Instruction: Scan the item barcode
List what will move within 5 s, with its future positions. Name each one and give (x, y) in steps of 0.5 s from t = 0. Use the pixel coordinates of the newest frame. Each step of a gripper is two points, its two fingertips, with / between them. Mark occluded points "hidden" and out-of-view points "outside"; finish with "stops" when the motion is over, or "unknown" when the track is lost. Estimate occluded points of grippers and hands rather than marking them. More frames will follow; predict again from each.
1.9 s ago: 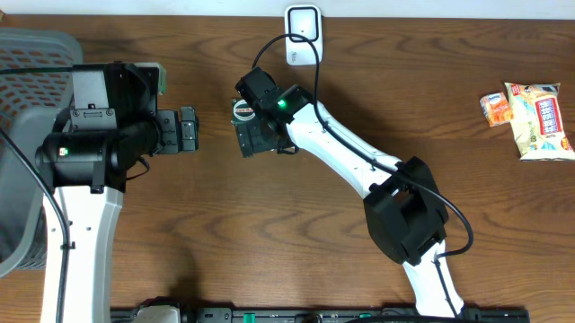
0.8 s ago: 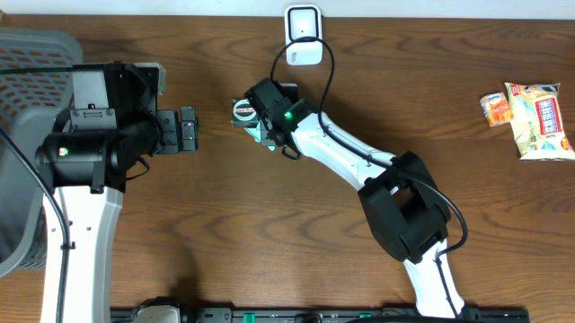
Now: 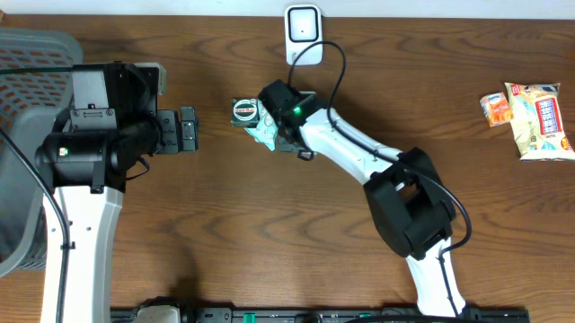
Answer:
small teal tissue pack: hidden hidden (325, 144) (325, 144) (325, 144) (327, 144) (313, 141) (304, 144) (311, 148) stops
right gripper: (291, 147)/(318, 121) (298, 147)/(324, 124) (305, 150)/(330, 131) (307, 151)/(330, 135) (309, 150)/(329, 135) (312, 150)/(331, 136) (303, 143)/(319, 135) (300, 142)/(311, 142) (314, 146)/(331, 153) (318, 143)/(336, 149) (308, 137)/(327, 142)

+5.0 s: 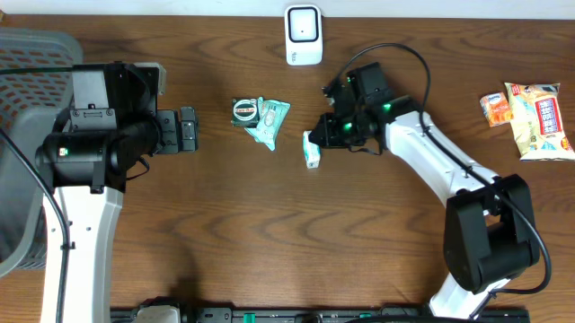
small teal tissue pack: (311, 149) (313, 150) (313, 150) (321, 149) (328, 149) (328, 149) (328, 149) (328, 149) (328, 149) (323, 152) (304, 144)
right gripper: (308, 137)/(327, 142) (299, 140)/(323, 144) (306, 144)/(320, 144) (319, 142)/(330, 144) (327, 145)/(346, 147) (326, 142)/(354, 146) (331, 133)/(346, 137) (327, 143)/(343, 151) (323, 145)/(337, 153) (323, 150)/(331, 154) (305, 142)/(313, 145)

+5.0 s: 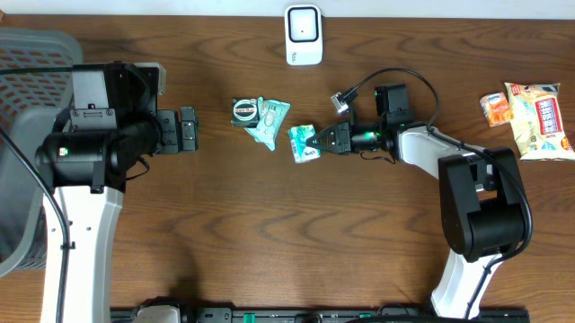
small teal tissue pack: (304, 144) (318, 135) (336, 126) (336, 109) (327, 97) (314, 100) (307, 103) (300, 106) (305, 107) (313, 108) (343, 86)
right gripper: (305, 142)/(313, 145) (320, 133)/(325, 136) (338, 125)/(343, 127) (339, 109)/(344, 111) (330, 96)/(334, 99) (316, 99)/(321, 101) (309, 102)/(314, 104) (302, 105)/(308, 107) (307, 108)/(313, 110) (314, 110)/(321, 113) (340, 88)/(349, 90)

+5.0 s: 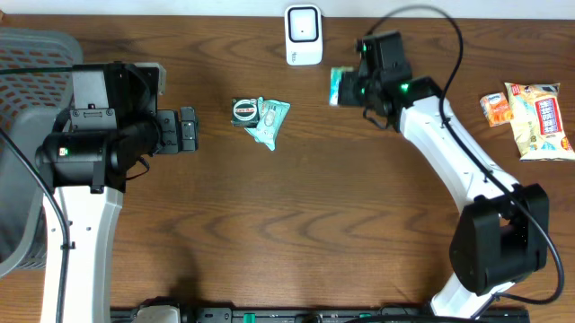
small teal tissue pack: (343, 86) (347, 43) (329, 11) hidden hidden hidden hidden hidden (530, 97) (522, 117) (512, 132)
right gripper: (340, 88)/(349, 90) (341, 48)/(352, 48) (323, 18)/(335, 15) (301, 19)/(314, 14) (290, 23)/(304, 17) (295, 30)/(308, 24) (362, 28)/(374, 22) (429, 25)/(440, 20) (506, 78)/(518, 80) (511, 99)/(531, 106) (470, 83)/(496, 91)

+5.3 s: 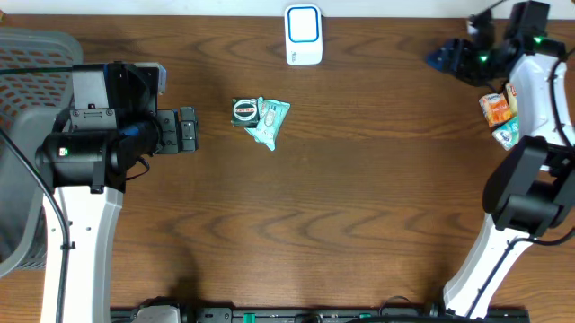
mint green wipes packet: (268, 122) (268, 122) (268, 122) (268, 122) (288, 129) (297, 133) (296, 131) (295, 129) (308, 125) (312, 120) (315, 137)
right gripper: (426, 60)/(446, 66) (331, 77)/(350, 82) (268, 104)/(289, 108) (252, 125)/(278, 116) (276, 129)/(292, 122) (287, 131)/(298, 125) (285, 138)/(296, 131) (284, 143)/(295, 135) (298, 133)/(308, 129) (309, 124)/(316, 125) (324, 133)/(333, 139)

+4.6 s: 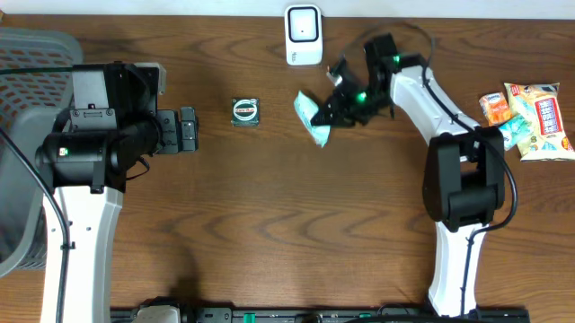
mint green wipes packet: (313, 118) (315, 142) (315, 142) (315, 142) (312, 143) (310, 144) (330, 114) (325, 96) (322, 94) stops
right gripper: (311, 122)/(317, 125) (327, 135)/(337, 143) (339, 110)/(357, 116) (301, 127)/(322, 135) (302, 134)/(317, 139) (303, 140)/(312, 143) (326, 109)/(332, 112) (322, 92)/(327, 95) stops

